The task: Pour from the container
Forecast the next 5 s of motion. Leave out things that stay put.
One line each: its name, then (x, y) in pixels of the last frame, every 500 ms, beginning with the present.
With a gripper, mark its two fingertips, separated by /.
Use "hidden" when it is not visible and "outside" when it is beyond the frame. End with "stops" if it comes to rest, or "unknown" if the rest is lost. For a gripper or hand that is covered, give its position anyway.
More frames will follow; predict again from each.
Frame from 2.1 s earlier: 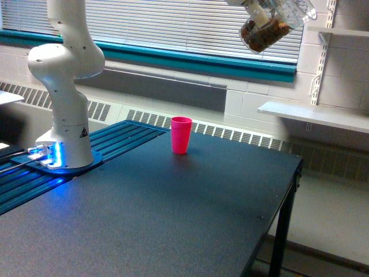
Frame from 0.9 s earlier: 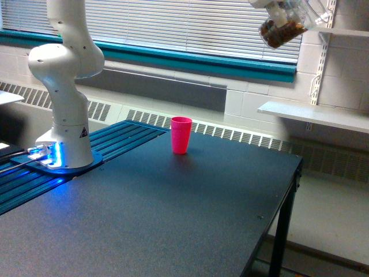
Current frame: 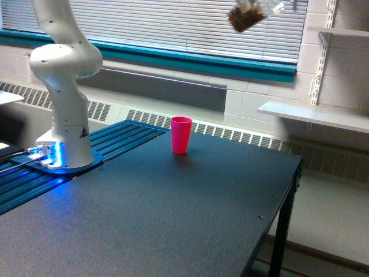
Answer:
clear plastic cup: (254, 9) (236, 8) (216, 29) (198, 32) (194, 40) (191, 48) (188, 53) (182, 58) (170, 59) (155, 60) (154, 66)
brown almonds: (246, 18) (227, 16) (206, 39) (188, 41) (185, 49) (182, 55) (180, 60) (175, 64) (163, 65) (148, 65) (148, 70)
gripper: (251, 12)/(252, 12) (233, 11)/(234, 11) (213, 34)/(214, 34) (194, 38)/(195, 38) (190, 43)/(192, 43) (188, 54)/(189, 54) (186, 58)/(187, 58) (183, 62)/(184, 62) (168, 64)/(169, 64) (151, 64)/(152, 63) (152, 68)/(154, 68)

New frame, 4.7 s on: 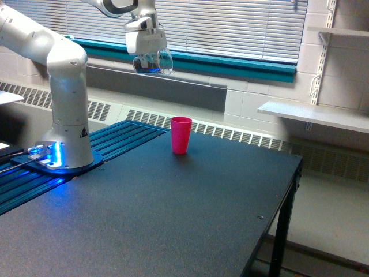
clear plastic cup: (153, 62) (155, 68) (156, 73) (157, 77) (162, 83) (166, 86) (166, 88) (165, 88) (166, 89) (167, 91) (169, 93)
brown almonds: (147, 67) (149, 73) (151, 78) (154, 83) (160, 89) (167, 99) (174, 120) (176, 128) (177, 132) (180, 137) (182, 141)
gripper: (151, 66)/(153, 66) (152, 71)/(154, 71) (153, 76)/(155, 76) (155, 80)/(156, 80) (160, 86)/(161, 85) (163, 89)/(164, 88) (163, 90)/(164, 89) (163, 90)/(164, 90) (163, 91)/(164, 90) (163, 93)/(164, 92) (165, 95)/(166, 94)

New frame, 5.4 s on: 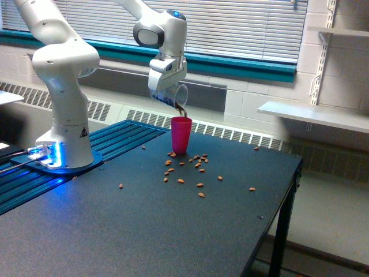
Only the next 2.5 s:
brown almonds: (183, 144) (185, 150) (185, 154) (186, 157) stops

